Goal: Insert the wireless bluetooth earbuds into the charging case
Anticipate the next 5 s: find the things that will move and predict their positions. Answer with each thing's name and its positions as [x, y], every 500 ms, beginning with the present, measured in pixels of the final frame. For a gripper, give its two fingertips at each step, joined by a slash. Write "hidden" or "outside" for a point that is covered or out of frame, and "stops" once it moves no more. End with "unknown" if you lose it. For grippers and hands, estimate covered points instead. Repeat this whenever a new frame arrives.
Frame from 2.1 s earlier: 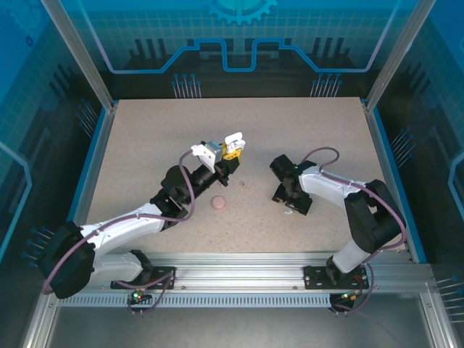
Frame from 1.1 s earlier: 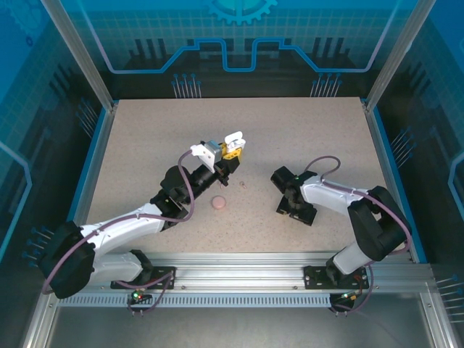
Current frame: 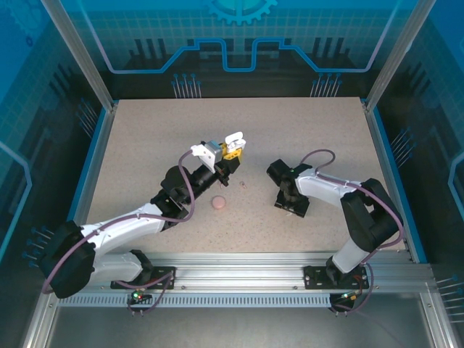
white charging case: [235, 142] [236, 143] [236, 144] [236, 144] [236, 144] [237, 141] [239, 138] [243, 139] [245, 139] stops
white earbud: [289, 212] [289, 212] [289, 212] [289, 212] [289, 212] hidden hidden hidden [261, 120] [259, 122] [254, 124]
robot's left gripper: [236, 146]/[240, 150] [236, 147]/[240, 150] [237, 147]/[241, 150] [237, 147]/[241, 151] [237, 147]/[241, 151] [238, 145]/[242, 149] [240, 141]/[244, 145] [244, 142]/[248, 146] [247, 143]/[251, 147] [249, 138]/[252, 142] [249, 139]/[253, 143]
robot's right gripper: [285, 207]/[298, 212] [286, 209]/[298, 214] [286, 209]/[295, 212] [287, 209]/[294, 212] [289, 209]/[294, 211] [290, 201]/[295, 202] [283, 156]/[289, 156] [273, 118]/[280, 116] [262, 119]/[269, 114] [261, 121]/[268, 116] [255, 125]/[261, 119]

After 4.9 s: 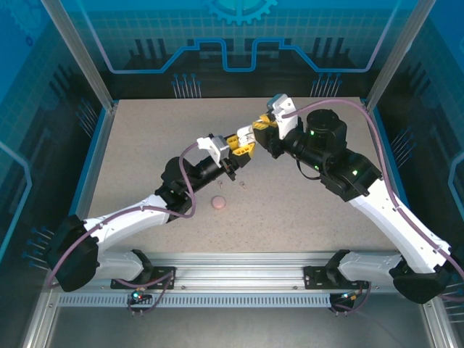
white earbud: [254, 124] [254, 124] [252, 127] [251, 130] [251, 132] [250, 134] [249, 136] [248, 138] [249, 138] [252, 137] [256, 136]
robot's right gripper: [255, 124]/[261, 118] [255, 125]/[261, 120] [255, 128]/[260, 123] [254, 131]/[260, 125] [254, 132]/[259, 127] [254, 134]/[259, 128] [253, 136]/[260, 128] [251, 138]/[258, 129] [252, 138]/[260, 129] [254, 141]/[263, 131] [256, 147]/[269, 131]

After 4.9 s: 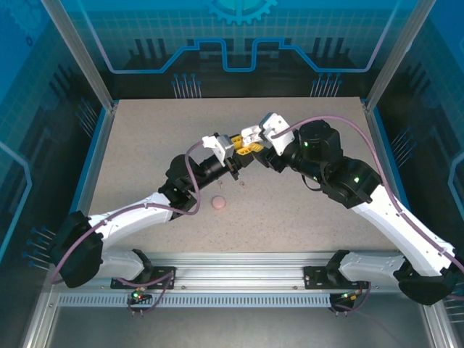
white charging case: [251, 136] [251, 134] [251, 135] [253, 141] [255, 147] [260, 152] [270, 155] [279, 158] [283, 159] [286, 161] [289, 162]
robot's left gripper: [253, 139]/[256, 143] [252, 137]/[256, 142] [252, 137]/[256, 142] [254, 143]/[257, 147] [257, 146]/[260, 151] [258, 148]/[261, 152] [261, 146]/[265, 149] [276, 162]/[280, 161] [289, 161]/[293, 160] [282, 165]/[293, 162] [249, 152]/[271, 146]
robot's right gripper: [255, 145]/[267, 131] [274, 140]/[291, 126] [275, 110]/[293, 106] [259, 102]/[274, 100] [251, 126]/[263, 123] [261, 138]/[273, 135] [301, 135]/[317, 139] [303, 157]/[318, 163] [301, 156]/[316, 162] [301, 157]/[319, 163] [302, 155]/[321, 163]

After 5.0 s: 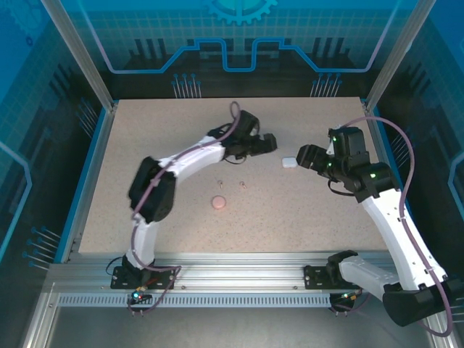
round pink charging case: [218, 202] [218, 202] [218, 202] [218, 202] [215, 204] [213, 205] [213, 205] [213, 205] [214, 205] [214, 205] [231, 200]
robot's left gripper: [249, 152]/[271, 147] [192, 145]/[213, 134] [162, 142]/[178, 125] [155, 143]/[171, 126] [156, 146]/[172, 129] [156, 146]/[173, 129] [154, 142]/[172, 126] stops
robot's right gripper: [302, 155]/[321, 163] [258, 178]/[278, 182] [223, 185]/[241, 183] [207, 198]/[225, 194] [205, 207]/[223, 202] [209, 207]/[227, 201] [206, 198]/[223, 189] [208, 207]/[223, 196] [208, 210]/[222, 200] [208, 210]/[221, 202] [218, 211]/[229, 205]

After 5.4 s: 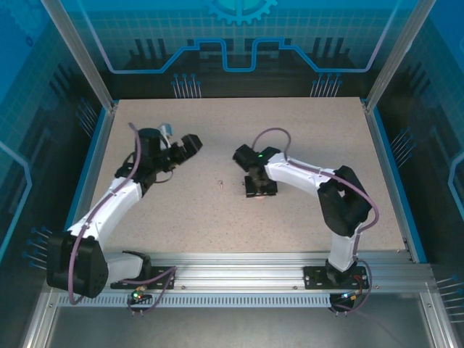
round pink charging case: [260, 192] [274, 189] [267, 185] [262, 182] [261, 180] [260, 179] [260, 179] [260, 179] [260, 178] [256, 177] [242, 168]
robot's left gripper: [183, 155]/[199, 142] [220, 181]/[235, 172] [240, 185]/[253, 178] [247, 188]/[256, 184] [254, 184]/[261, 181] [256, 182]/[261, 180] [257, 182]/[261, 180] [256, 180]/[260, 178] [257, 179]/[259, 178] [256, 181]/[258, 180] [241, 170]/[243, 170]
robot's right gripper: [253, 194]/[266, 193] [268, 186]/[279, 192] [262, 181]/[271, 190] [257, 177]/[265, 186] [256, 176]/[263, 185] [255, 175]/[262, 184] [255, 175]/[262, 184] [255, 175]/[262, 184] [255, 174]/[262, 183] [262, 157]/[273, 172] [274, 167]/[288, 177]

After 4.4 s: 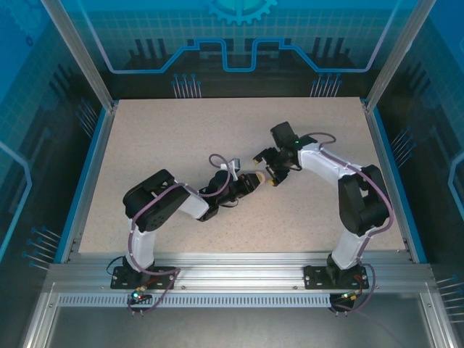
round pink charging case: [259, 178] [245, 170] [243, 175] [242, 175] [242, 174] [243, 172] [244, 170] stops
robot's left gripper: [257, 180]/[259, 178] [245, 171]/[247, 170] [240, 177]/[242, 177] [240, 176]/[242, 176] [240, 176]/[242, 175] [241, 173]/[243, 173] [242, 171]/[243, 171] stops
robot's right gripper: [257, 164]/[268, 179] [275, 162]/[289, 174] [258, 169]/[270, 174] [247, 173]/[258, 176] [246, 174]/[257, 177] [258, 180]/[268, 185] [256, 170]/[264, 172] [249, 172]/[256, 173] [248, 170]/[253, 171] stops

